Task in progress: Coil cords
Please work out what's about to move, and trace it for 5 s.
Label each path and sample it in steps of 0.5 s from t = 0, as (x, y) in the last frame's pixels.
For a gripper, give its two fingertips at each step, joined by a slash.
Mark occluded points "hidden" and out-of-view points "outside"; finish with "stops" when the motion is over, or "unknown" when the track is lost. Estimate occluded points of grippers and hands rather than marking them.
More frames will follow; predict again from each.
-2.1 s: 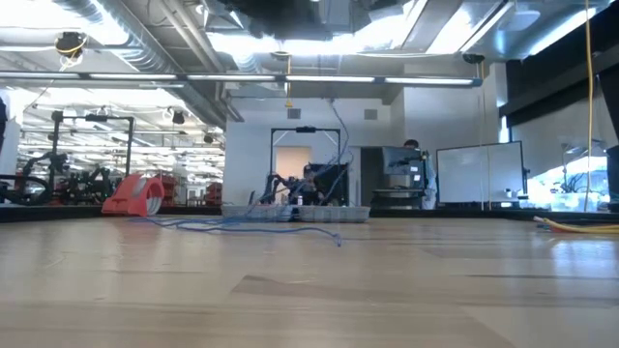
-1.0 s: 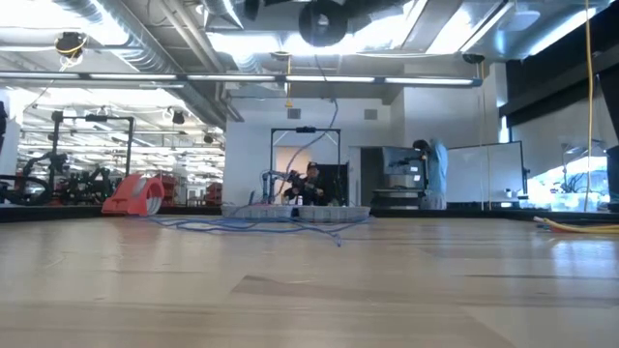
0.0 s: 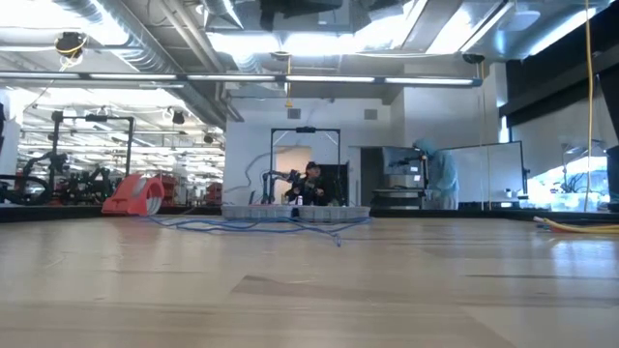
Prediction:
blue cord: (256, 215) (276, 215) (266, 213) (259, 213) (259, 212) (261, 212) (263, 212) (265, 212) (262, 212) (256, 213) (250, 212)
black spool: hidden (294, 8) (349, 11) (347, 43) (330, 45) (323, 30) (330, 17) (327, 56) (298, 30) (285, 3) (288, 5)
robot's left gripper: (347, 29)/(347, 28) (328, 61)/(329, 61) (291, 46)/(291, 46) (305, 16)/(305, 16) outside (289, 36)/(289, 36) (271, 66)/(272, 66) (302, 20)/(302, 20) (331, 28)/(332, 28) (331, 28)/(331, 27) (326, 42)/(327, 42)
robot's right gripper: outside outside (360, 10)/(360, 10) (357, 40)/(357, 40) (327, 33)/(327, 33) (331, 33)/(331, 33) (344, 14)/(344, 14) (340, 62)/(340, 62) (316, 25)/(317, 25) outside outside

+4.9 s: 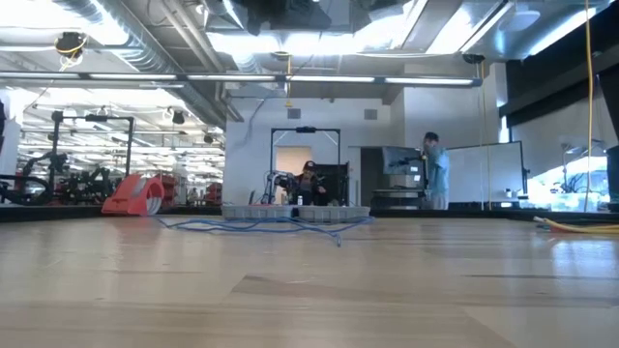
blue cord: (251, 213) (242, 211) (242, 211) (242, 211) (241, 211) (238, 212) (228, 212) (218, 211) (213, 210) (215, 210) (226, 213)
black spool: (288, 5) hidden hidden hidden (294, 21) hidden hidden hidden hidden (324, 53) (301, 27)
robot's left gripper: (329, 37)/(329, 37) (295, 61)/(295, 61) (280, 16)/(281, 16) (307, 24)/(308, 23) (314, 27)/(315, 27) (313, 30)/(313, 30) (309, 39)/(310, 39) (284, 38)/(284, 38) (289, 18)/(289, 17) (310, 5)/(310, 5) (335, 32)/(335, 31)
robot's right gripper: outside outside (351, 37)/(352, 37) (318, 51)/(319, 50) outside outside outside outside (355, 48)/(355, 48) (341, 61)/(341, 61) (314, 26)/(314, 26)

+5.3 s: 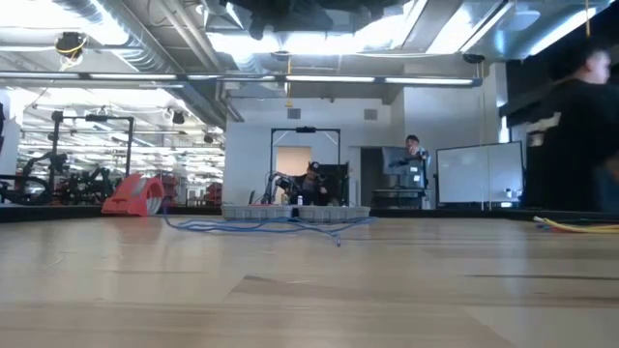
blue cord: (232, 215) (277, 214) (301, 215) (294, 217) (290, 217) (297, 212) (287, 215) (263, 212) (252, 207) stops
black spool: (286, 12) (285, 9) (311, 6) (340, 23) (313, 74) (295, 32) (282, 10) hidden (339, 16) (329, 33) (313, 59)
robot's left gripper: (337, 41)/(337, 41) (337, 45)/(337, 45) (317, 69)/(317, 69) (285, 34)/(285, 34) (312, 29)/(312, 29) (326, 56)/(326, 56) (328, 52)/(328, 52) (325, 58)/(326, 58) (284, 67)/(284, 67) (288, 25)/(288, 25) (331, 53)/(331, 52)
robot's right gripper: outside outside outside (360, 36)/(360, 36) (327, 70)/(327, 70) (308, 28)/(309, 28) outside outside outside (348, 54)/(348, 54) (324, 65)/(324, 64)

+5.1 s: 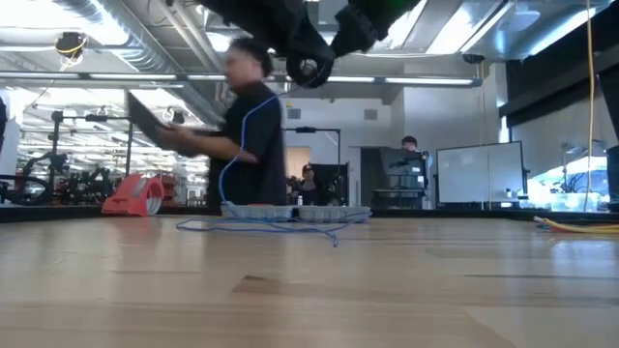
blue cord: (256, 206) (271, 213) (285, 212) (300, 211) (295, 211) (291, 211) (289, 212) (292, 211) (296, 211) (307, 211) (315, 206)
black spool: (309, 65) (288, 10) hidden hidden hidden hidden (348, 13) (328, 42) (308, 58) (291, 22) (287, 5)
robot's left gripper: (334, 57)/(334, 57) (336, 57)/(336, 57) (338, 54)/(339, 54) (324, 79)/(324, 79) (320, 85)/(320, 85) (318, 88)/(318, 88) (289, 84)/(289, 84) (312, 56)/(312, 56) (334, 67)/(334, 67) stops
robot's right gripper: (323, 55)/(324, 55) outside outside outside outside outside (373, 34)/(373, 34) (361, 82)/(361, 81) (324, 46)/(324, 46) outside outside

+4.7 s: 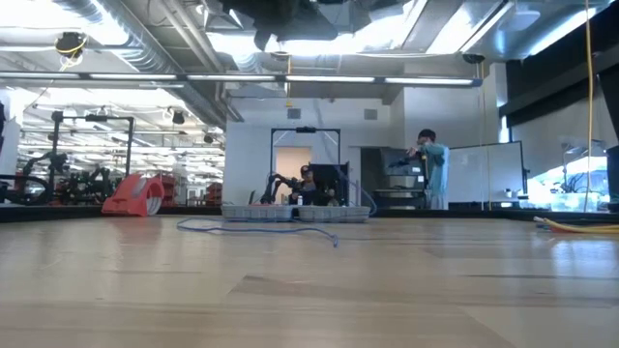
blue cord: (311, 212) (317, 203) (321, 204) (320, 205) (322, 205) (325, 206) (328, 206) (324, 205) (318, 204) (315, 203) (311, 201)
black spool: (284, 8) (289, 4) hidden (358, 4) (360, 20) (362, 40) (365, 60) (371, 39) (379, 15) (389, 1) hidden
robot's left gripper: (336, 63)/(336, 63) (336, 65)/(336, 65) (325, 75)/(325, 75) (322, 78)/(322, 78) (305, 64)/(305, 64) (354, 16)/(354, 16) (399, 51)/(399, 51) (389, 84)/(389, 84) (387, 89)/(387, 89) (384, 98)/(384, 98) (371, 108)/(371, 108)
robot's right gripper: outside outside outside outside (374, 60)/(374, 59) (377, 63)/(378, 63) (375, 59)/(376, 59) (378, 46)/(378, 46) (394, 6)/(394, 6) outside outside

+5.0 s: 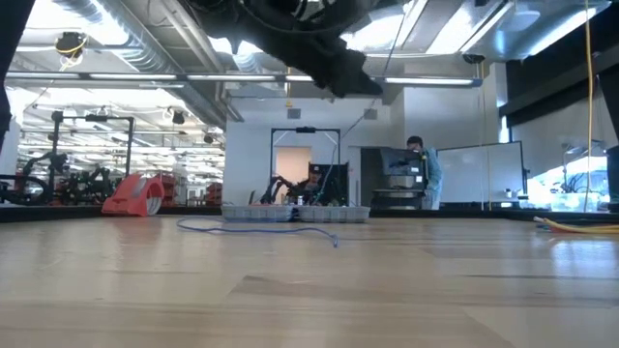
blue cord: (311, 201) (276, 209) (291, 209) (305, 208) (312, 203) (329, 203) (329, 201) (271, 205) (258, 189) (278, 194) (298, 198)
black spool: hidden (395, 3) (381, 30) (371, 46) (375, 16) (385, 1) hidden hidden (385, 11) (379, 29) (372, 46)
robot's left gripper: (371, 108)/(371, 108) (325, 52)/(325, 52) outside (384, 26)/(384, 26) (395, 48)/(395, 48) (391, 67)/(391, 67) (383, 92)/(383, 92) (334, 57)/(334, 57) outside outside outside
robot's right gripper: outside outside (387, 51)/(387, 51) (382, 53)/(382, 53) (377, 28)/(378, 28) outside outside outside (398, 15)/(398, 15) (386, 53)/(387, 53) (385, 50)/(385, 50)

